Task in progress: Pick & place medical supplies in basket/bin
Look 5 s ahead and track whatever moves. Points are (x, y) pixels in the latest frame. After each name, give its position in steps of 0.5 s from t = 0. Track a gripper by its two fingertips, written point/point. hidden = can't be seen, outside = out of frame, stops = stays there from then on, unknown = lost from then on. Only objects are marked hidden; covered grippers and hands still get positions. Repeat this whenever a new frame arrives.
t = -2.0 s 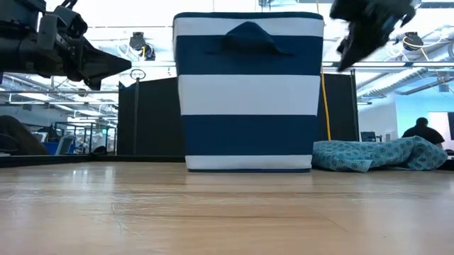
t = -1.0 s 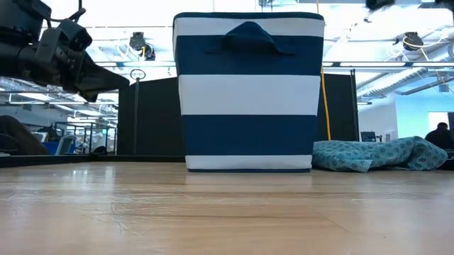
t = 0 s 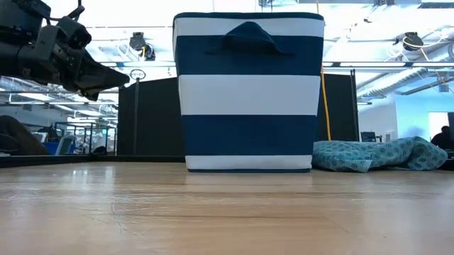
orange pill bottle: hidden hidden hidden hidden (436, 2) (408, 1) (387, 1) hidden hidden hidden hidden
robot's left gripper: (130, 79)/(129, 78) (129, 78)/(129, 77) (129, 78)/(129, 77) (129, 79)/(129, 78) (128, 80)/(127, 79) (127, 85)/(126, 84) (127, 85)/(126, 84) (127, 86)/(126, 86) (127, 87)/(126, 86) (126, 89)/(125, 88) (126, 91)/(125, 90)
robot's right gripper: outside outside outside outside outside/(415, 74) outside outside/(365, 0) outside (235, 48)/(234, 52) (230, 129)/(227, 130) (234, 166)/(230, 167)

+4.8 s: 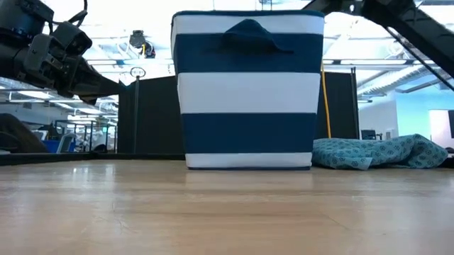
robot's left gripper: (126, 91)/(125, 90) (126, 91)/(125, 90) (125, 94)/(124, 93) (125, 93)/(124, 93) (126, 86)/(125, 86) (122, 52)/(122, 52) (120, 49)/(120, 49) (107, 31)/(107, 31) (101, 40)/(101, 40) (96, 35)/(96, 35) (100, 40)/(99, 39)
robot's right gripper: (234, 161)/(231, 163) (232, 163)/(227, 164) (229, 115)/(226, 115) (258, 11)/(258, 15) outside (352, 4)/(352, 4) (362, 25)/(362, 25) (365, 23)/(365, 23) (363, 36)/(363, 36) (359, 46)/(359, 46) (359, 45)/(359, 45)

